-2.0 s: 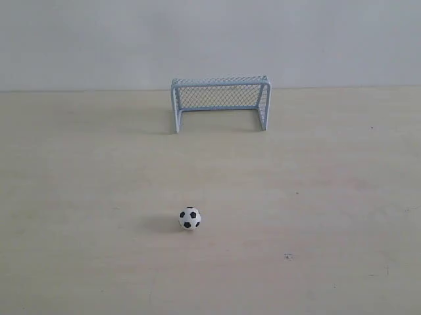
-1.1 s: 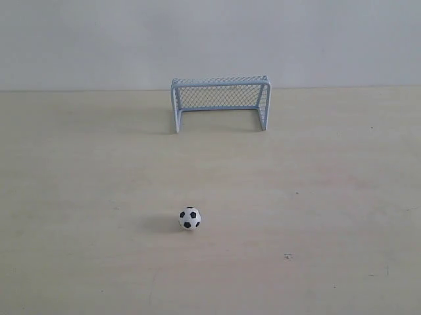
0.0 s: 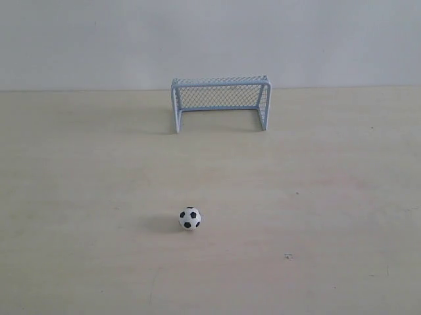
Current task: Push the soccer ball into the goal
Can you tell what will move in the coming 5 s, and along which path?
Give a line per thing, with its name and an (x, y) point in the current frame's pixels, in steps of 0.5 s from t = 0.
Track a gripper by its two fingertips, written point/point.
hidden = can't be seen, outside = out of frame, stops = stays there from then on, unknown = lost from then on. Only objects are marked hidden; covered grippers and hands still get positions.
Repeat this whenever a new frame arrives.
black and white soccer ball: (190, 219) (190, 219) (190, 219) (190, 219) (190, 219) (190, 219) (190, 219) (190, 219) hidden hidden (201, 170)
black robot gripper: outside outside outside outside outside outside (226, 197)/(230, 201) (185, 242)/(188, 245) (191, 287)/(191, 291) (198, 286)/(197, 290) (203, 206)/(203, 210)

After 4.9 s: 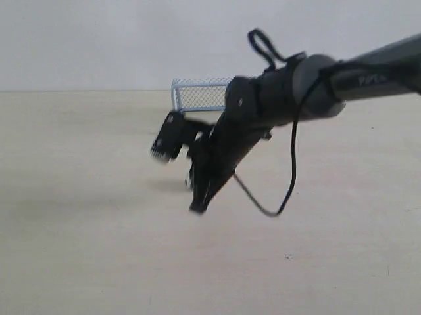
black and white soccer ball: (195, 180) (224, 129) hidden hidden hidden hidden hidden (291, 302) (239, 289) (187, 276) (128, 271)
black robot gripper: (197, 209)/(196, 212) (230, 196)/(232, 200) (253, 314)/(257, 314) outside outside outside outside outside outside outside outside

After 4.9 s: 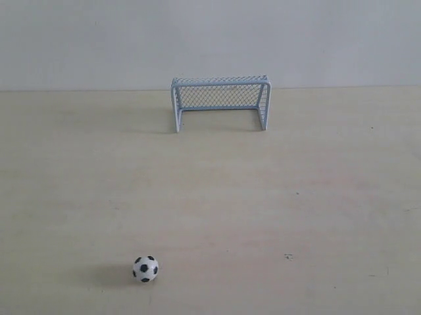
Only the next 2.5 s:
black and white soccer ball: (145, 269) (59, 278) hidden hidden hidden hidden

